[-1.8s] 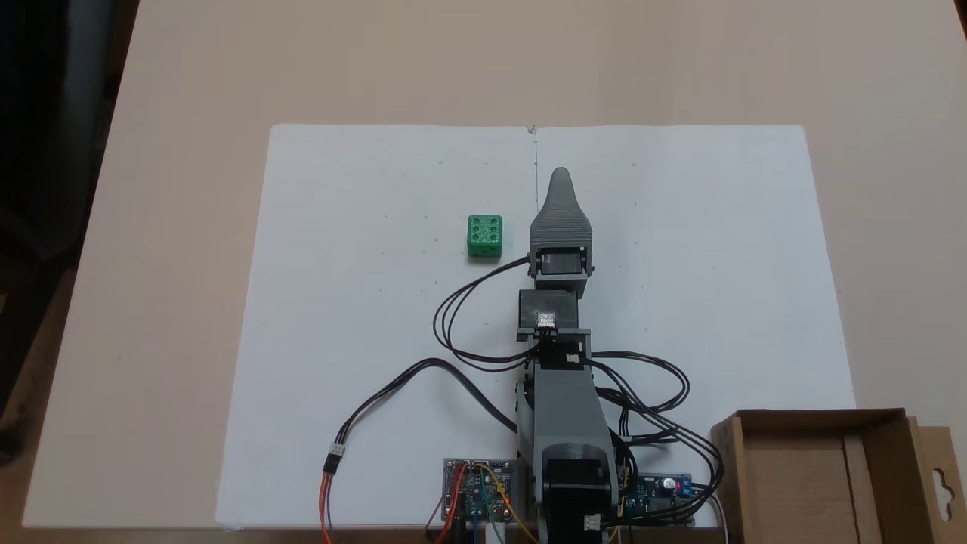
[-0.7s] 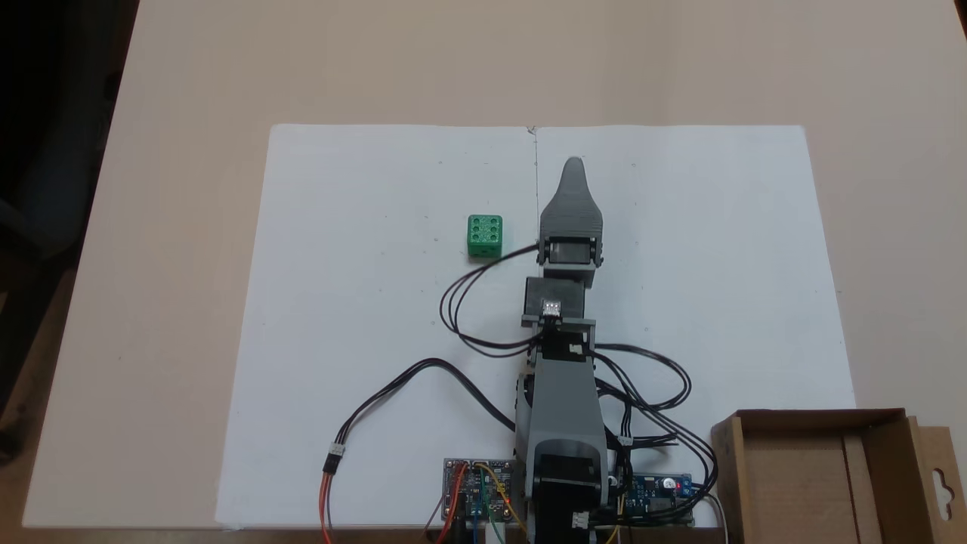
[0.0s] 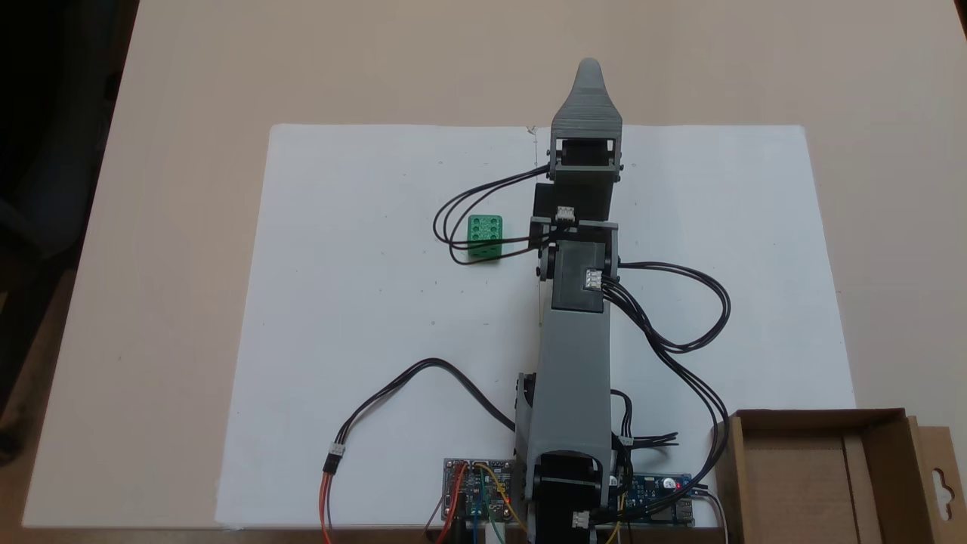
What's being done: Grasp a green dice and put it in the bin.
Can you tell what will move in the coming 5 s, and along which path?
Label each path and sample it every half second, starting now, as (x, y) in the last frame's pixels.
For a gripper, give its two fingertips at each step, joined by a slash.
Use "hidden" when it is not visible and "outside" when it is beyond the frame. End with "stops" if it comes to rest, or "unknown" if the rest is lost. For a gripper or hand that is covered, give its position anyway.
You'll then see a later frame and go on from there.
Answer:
gripper: (599, 32)/(583, 78) (571, 94)/(561, 157) (547, 127)/(548, 193) (519, 133)/(534, 193) (466, 151)/(498, 199) (439, 142)/(476, 185) (428, 143)/(468, 183) (429, 156)/(468, 194) (433, 180)/(471, 215) (434, 186)/(470, 220) (435, 194)/(471, 226)

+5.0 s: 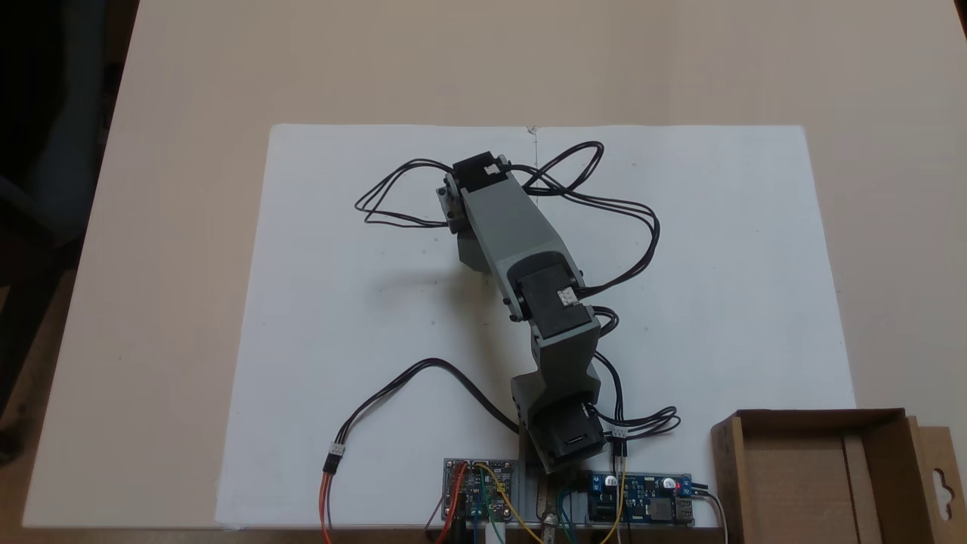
gripper: (435, 194)/(471, 226) (441, 200)/(469, 225) (452, 214)/(470, 230) (459, 147)/(477, 167) (493, 107)/(509, 131) (731, 147)/(715, 173) (891, 340)/(853, 340) (913, 480)/(876, 462) (938, 505)/(870, 469) (946, 432)/(875, 412) (863, 179)/(806, 217)

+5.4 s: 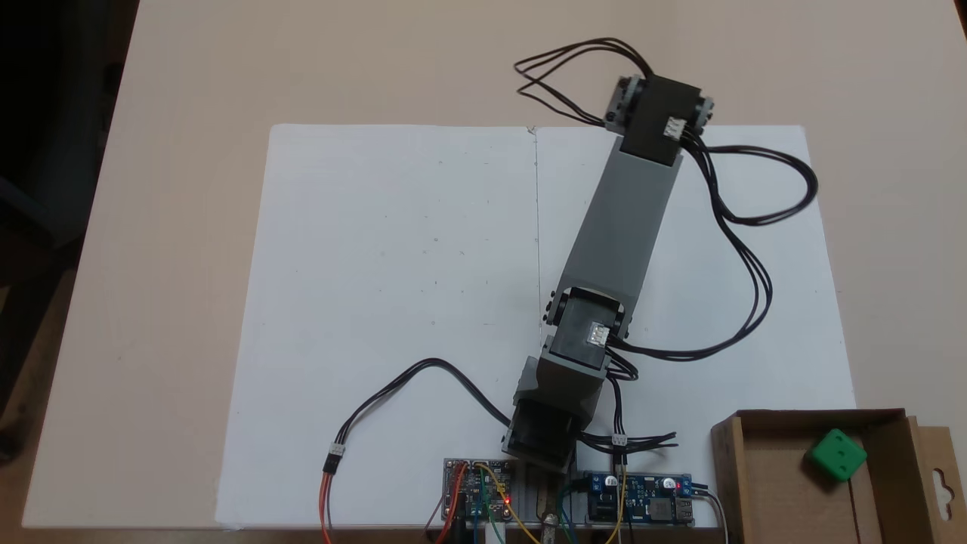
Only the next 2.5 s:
gripper: (667, 55)/(646, 115) (548, 62)/(550, 119) (551, 146)/(550, 197) (563, 129)/(560, 175) (567, 105)/(563, 139) (565, 139)/(561, 164)

